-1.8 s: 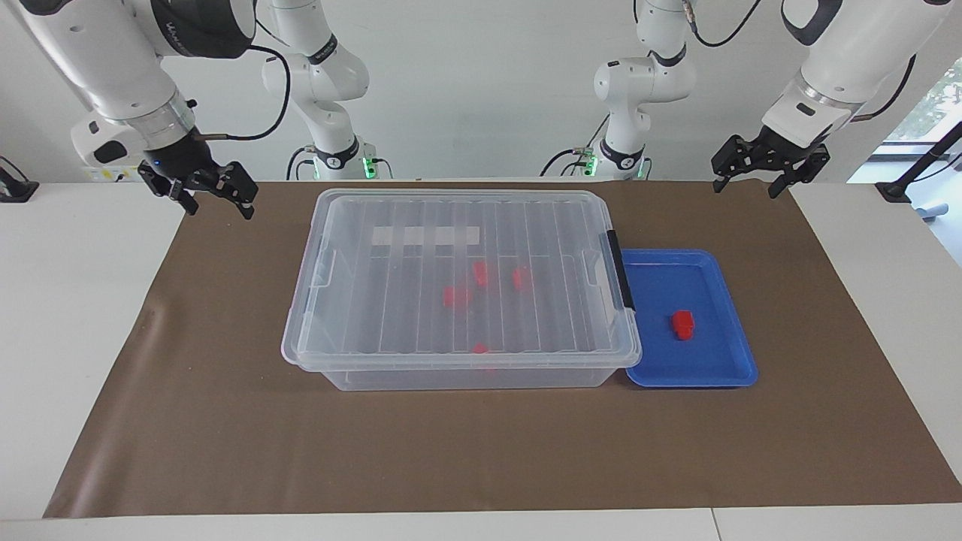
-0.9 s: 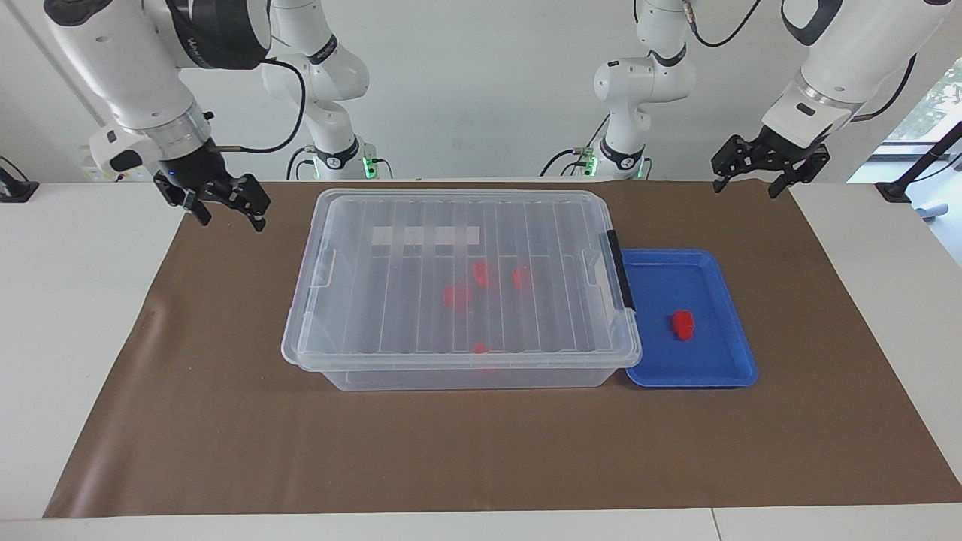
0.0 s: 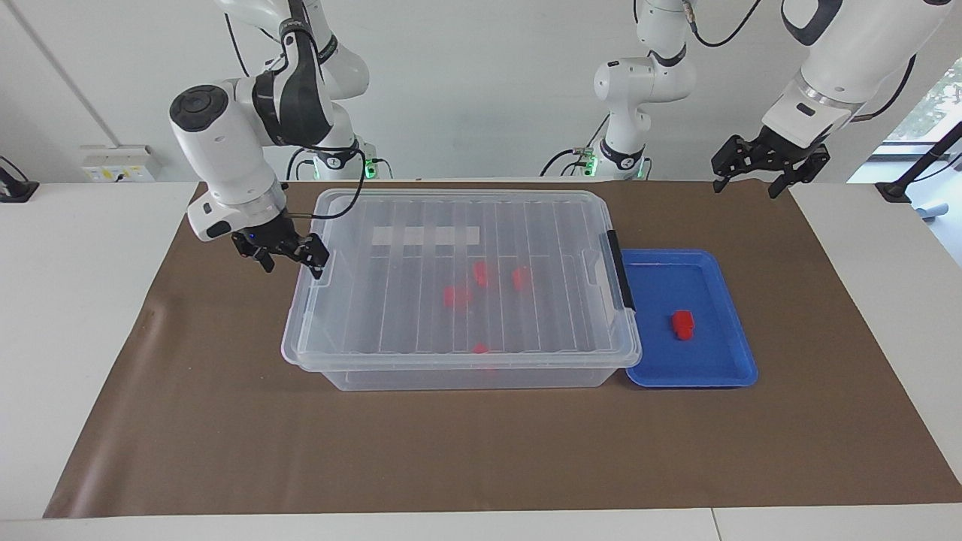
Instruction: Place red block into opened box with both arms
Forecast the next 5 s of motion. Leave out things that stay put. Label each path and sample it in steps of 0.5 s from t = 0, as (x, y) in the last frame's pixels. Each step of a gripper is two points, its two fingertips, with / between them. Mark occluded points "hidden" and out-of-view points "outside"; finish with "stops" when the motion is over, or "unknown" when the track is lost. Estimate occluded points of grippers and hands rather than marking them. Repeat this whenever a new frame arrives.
clear plastic lid: (461, 270) (454, 270) (436, 270) (411, 270) (393, 270) (377, 270) (364, 270) (351, 270) stops
red block: (682, 325) (682, 325) (682, 325) (682, 325) (682, 325) (682, 325) (682, 325) (680, 325) (692, 294) (660, 264) (591, 263)
robot's left gripper: (722, 187)/(775, 191) (722, 187)/(775, 191) (723, 187)/(775, 191) (721, 213)/(773, 217) (696, 260)/(742, 262) (676, 295)/(718, 297) (666, 314)/(702, 316) (673, 317)/(688, 318) (690, 289)/(706, 291) (662, 252)/(680, 252) (578, 251)/(595, 250)
robot's right gripper: (272, 269)/(317, 276) (269, 274)/(312, 279) (242, 275)/(286, 276) (216, 275)/(262, 275) (198, 274)/(245, 273) (184, 272)/(230, 272) (170, 271)/(217, 270) (156, 269)/(204, 268) (150, 268)/(198, 266) (158, 263)/(209, 261) (201, 225)/(255, 225)

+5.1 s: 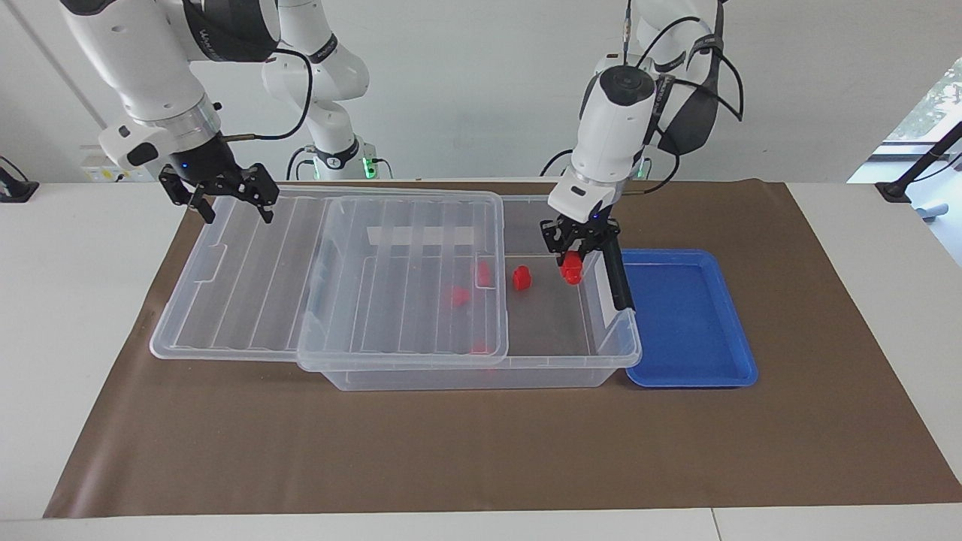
clear plastic lid: (344, 270) (344, 270) (344, 270) (344, 270) (344, 270) (344, 270) (344, 270) (344, 270) (347, 270) (367, 271) (407, 272)
red block: (571, 269) (549, 304) (547, 325) stops
robot's left gripper: (563, 262)/(579, 261) (540, 298)/(555, 296) (539, 320)/(553, 318) (538, 323)/(570, 319) (544, 290)/(586, 285) (575, 260)/(620, 254) (644, 257)/(691, 253) (691, 247)/(740, 246) (705, 227)/(756, 226) (709, 211)/(760, 212) (708, 211)/(760, 212)
robot's right gripper: (212, 219)/(266, 219) (211, 219)/(264, 220) (211, 219)/(264, 220) (211, 219)/(265, 220) (210, 219)/(264, 220) (194, 223)/(247, 225) (163, 249)/(176, 249) (157, 268)/(157, 268) (174, 274)/(175, 274) (198, 279)/(199, 279) (246, 284)/(247, 284)

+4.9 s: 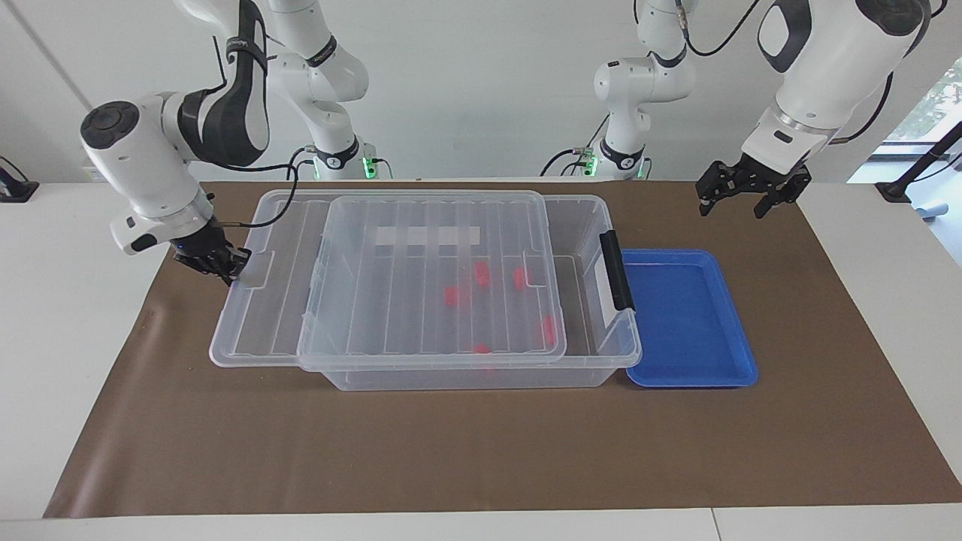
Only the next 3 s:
clear plastic lid: (397, 272) (429, 272) (445, 271) (458, 270) stops
robot's right gripper: (232, 283)/(232, 283) (268, 283)/(268, 283) (288, 282)/(288, 282) (294, 281)/(294, 281) (281, 266)/(289, 267) (224, 207)/(269, 213) (209, 197)/(260, 205)

